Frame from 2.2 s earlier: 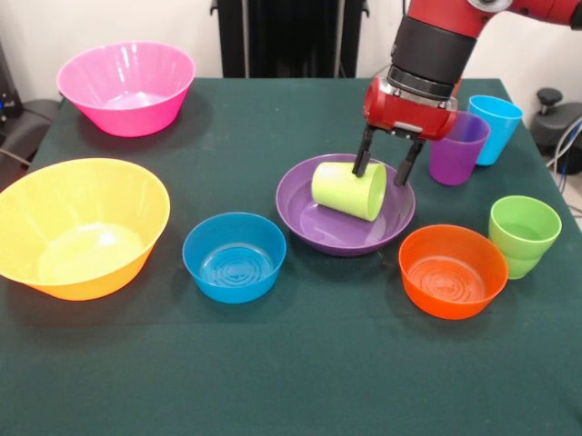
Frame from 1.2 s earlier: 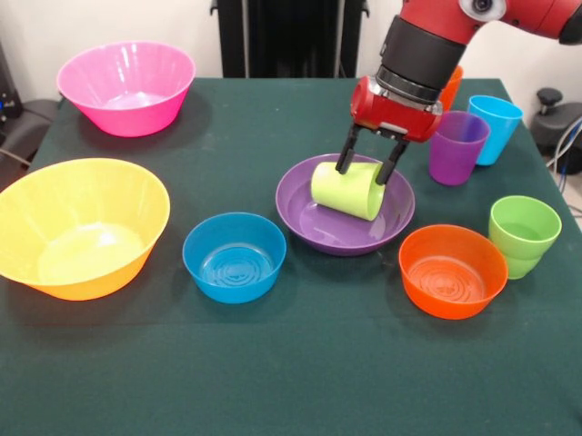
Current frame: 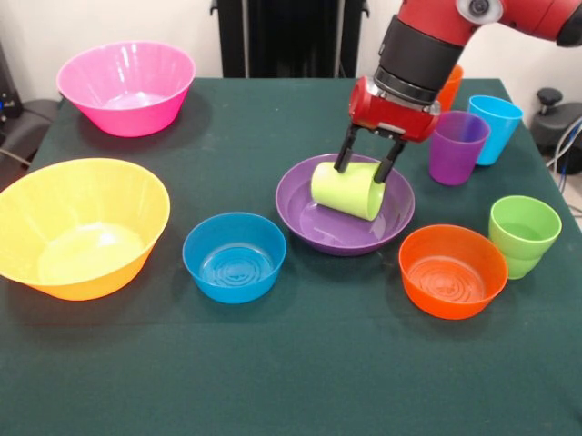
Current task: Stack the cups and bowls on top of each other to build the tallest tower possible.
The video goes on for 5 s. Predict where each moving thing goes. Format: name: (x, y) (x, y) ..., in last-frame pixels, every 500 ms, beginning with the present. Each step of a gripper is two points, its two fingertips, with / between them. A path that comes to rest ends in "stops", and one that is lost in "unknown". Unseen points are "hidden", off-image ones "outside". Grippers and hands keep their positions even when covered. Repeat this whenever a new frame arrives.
lime green cup: (350, 190) (344, 181) (341, 178) (339, 178) (339, 179) (339, 179) (338, 180) (336, 180) (330, 181) (331, 182) (336, 179)
gripper: (377, 178)/(348, 170) (368, 167)/(340, 158) (362, 161)/(335, 153) (358, 160)/(331, 150) (351, 159)/(325, 148) (352, 158)/(326, 147) (352, 155)/(326, 144) (349, 152)/(324, 140) (338, 149)/(330, 144) (332, 146)/(332, 146) (335, 145)/(335, 145)

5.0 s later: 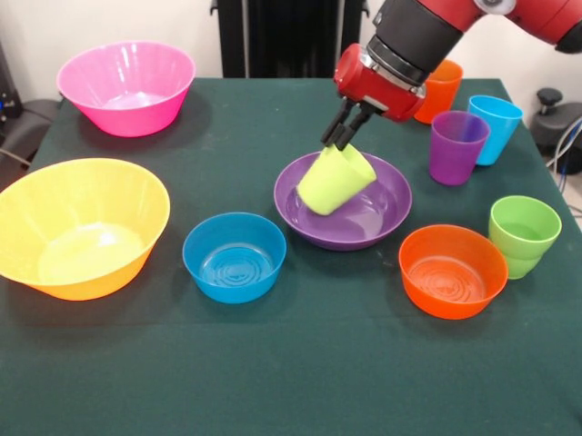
lime green cup: (336, 179) (346, 176) (363, 175) (355, 169) (351, 171) (378, 179) (382, 176) (373, 171) (362, 167) (359, 168) (351, 171)
gripper: (335, 145)/(335, 145) (341, 142)/(341, 142) (355, 143)/(355, 143) (340, 137)/(340, 137) (333, 141)/(333, 141) (357, 150)/(357, 150) (365, 147)/(365, 147) (352, 144)/(352, 144) (342, 139)/(342, 139) (338, 140)/(338, 140) (331, 142)/(331, 142)

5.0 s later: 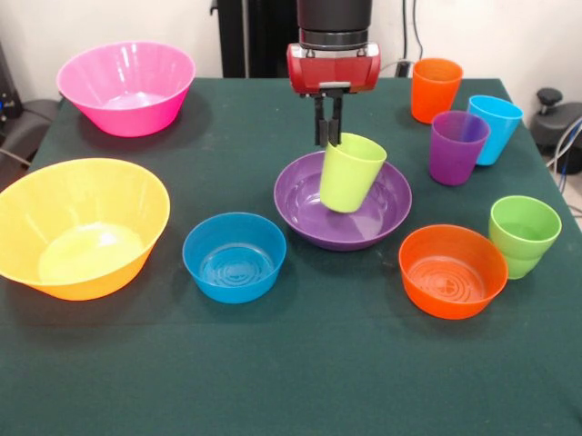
lime green cup: (351, 171) (349, 174) (350, 177) (352, 177) (350, 176) (342, 175) (333, 177) stops
gripper: (331, 142)/(331, 142) (329, 144)/(329, 144) (330, 149)/(330, 149) (330, 151)/(330, 151) (329, 149)/(329, 149) (336, 144)/(313, 145) (341, 142)/(309, 144) (342, 142)/(310, 144) (342, 142)/(310, 144) (332, 140)/(314, 141) (324, 141)/(324, 141)

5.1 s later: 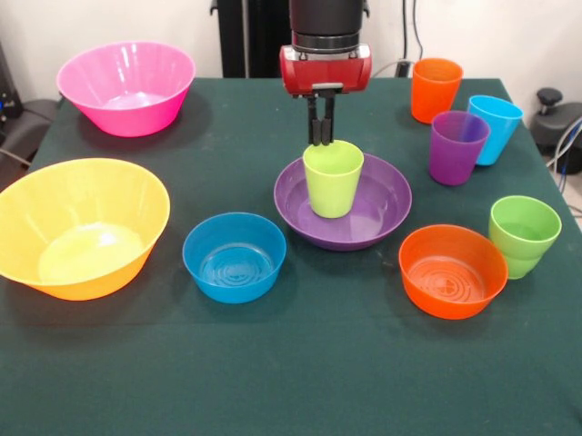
lime green cup: (333, 177) (333, 177) (333, 177) (333, 177) (333, 177) (332, 177) (329, 177) (326, 177) stops
gripper: (324, 141)/(324, 141) (329, 140)/(329, 140) (331, 145)/(331, 145) (330, 147)/(330, 147) (323, 155)/(323, 155) (324, 164)/(324, 164) (326, 168)/(326, 168) (329, 171)/(329, 171) (322, 175)/(322, 175) (314, 182)/(314, 182) (320, 191)/(320, 191)

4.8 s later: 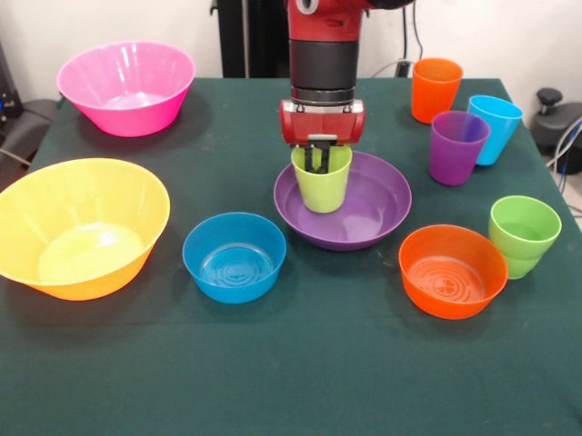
lime green cup: (322, 174) (325, 174) (325, 174) (326, 174) (326, 174) (326, 174) (328, 173) (328, 172) (329, 174) (338, 181) (341, 180)
gripper: (319, 190)/(319, 190) (320, 192)/(320, 192) (320, 192)/(320, 192) (321, 193)/(321, 193) (321, 192)/(321, 192) (328, 192)/(328, 192) (333, 192)/(333, 192) (336, 193)/(336, 193) (338, 196)/(338, 196) (349, 203)/(349, 203) (349, 200)/(349, 200)

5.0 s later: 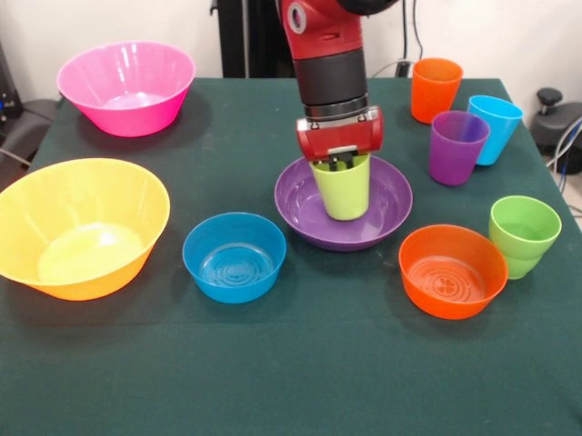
lime green cup: (342, 182) (335, 167) (336, 165) (337, 175) (335, 185) (326, 186) (320, 187) (319, 186) (318, 184) (323, 184) (326, 187)
gripper: (351, 203)/(351, 203) (332, 179)/(332, 179) (328, 176)/(328, 176) (345, 199)/(345, 199) (335, 196)/(335, 196) (316, 188)/(316, 188) (315, 187)/(315, 187) (319, 188)/(319, 188) (326, 191)/(326, 191) (331, 193)/(331, 193) (334, 195)/(334, 195)

